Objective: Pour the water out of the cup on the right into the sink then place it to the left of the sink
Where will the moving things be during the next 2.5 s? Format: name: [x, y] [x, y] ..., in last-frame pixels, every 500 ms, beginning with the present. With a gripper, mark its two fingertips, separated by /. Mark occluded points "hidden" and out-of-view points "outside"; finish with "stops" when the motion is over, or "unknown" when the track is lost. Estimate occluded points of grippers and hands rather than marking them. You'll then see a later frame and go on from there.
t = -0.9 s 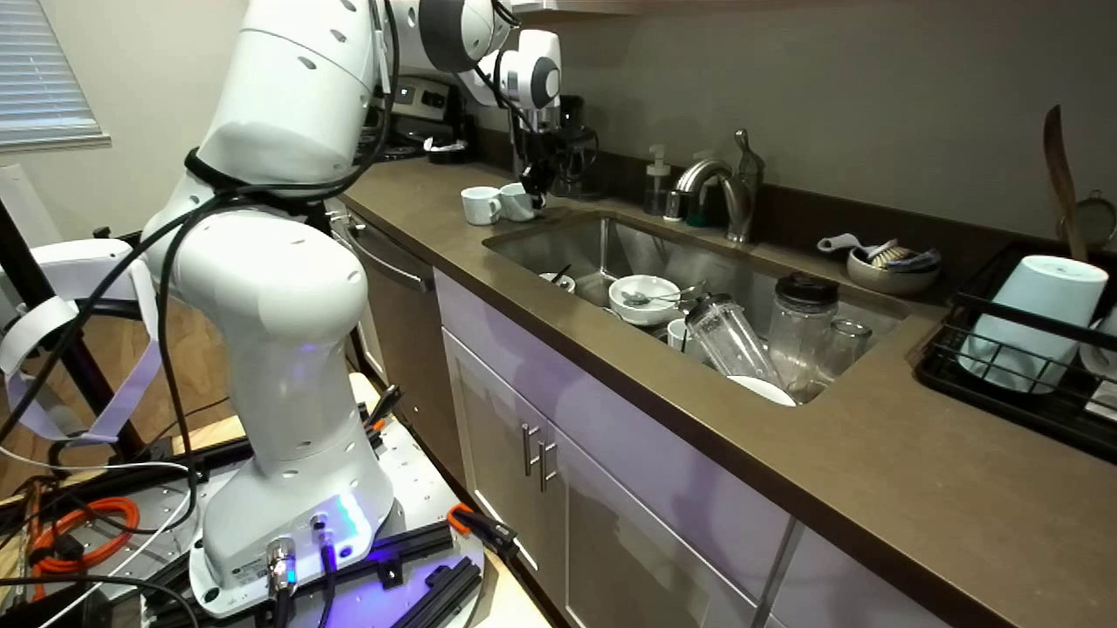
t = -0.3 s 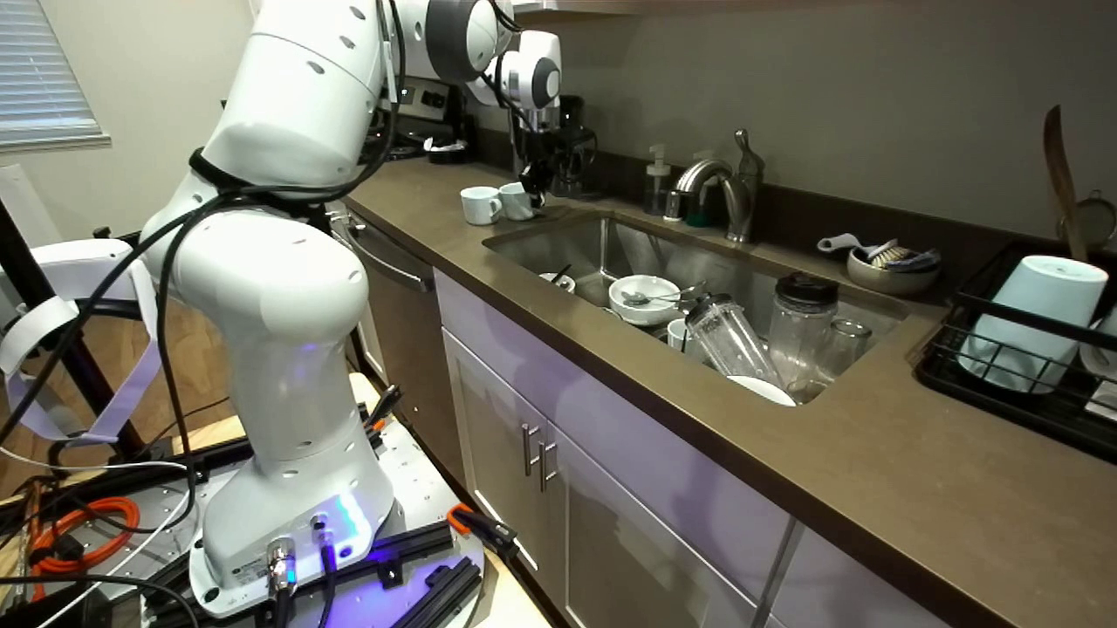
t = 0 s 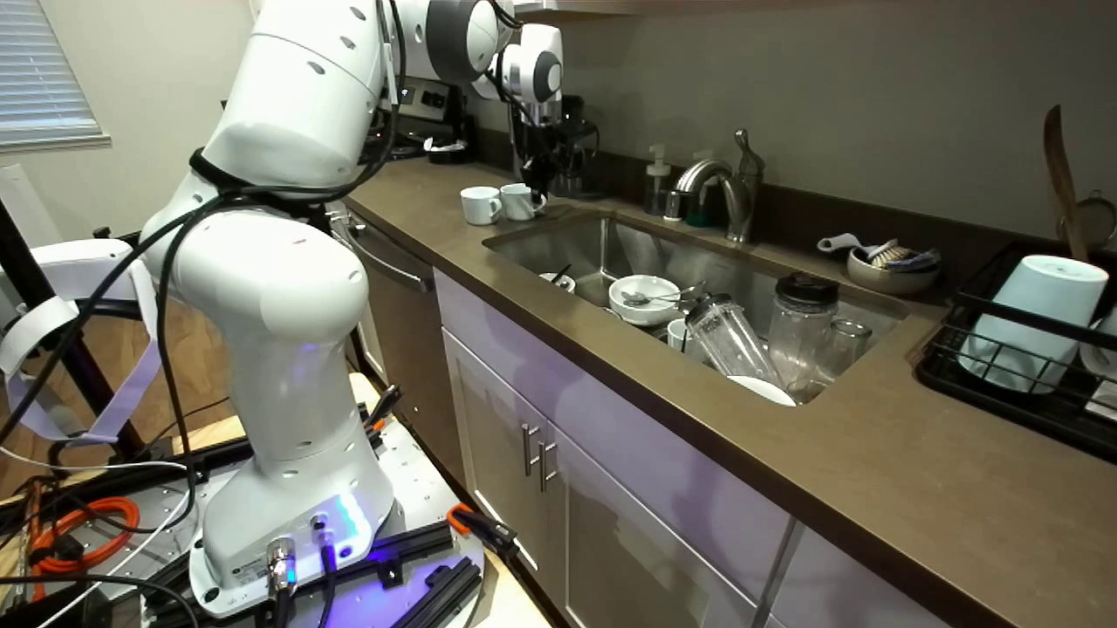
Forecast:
gripper: [544, 199]/[538, 202] [552, 190]/[538, 198] [554, 179]/[544, 185] [548, 171]/[538, 177] stops

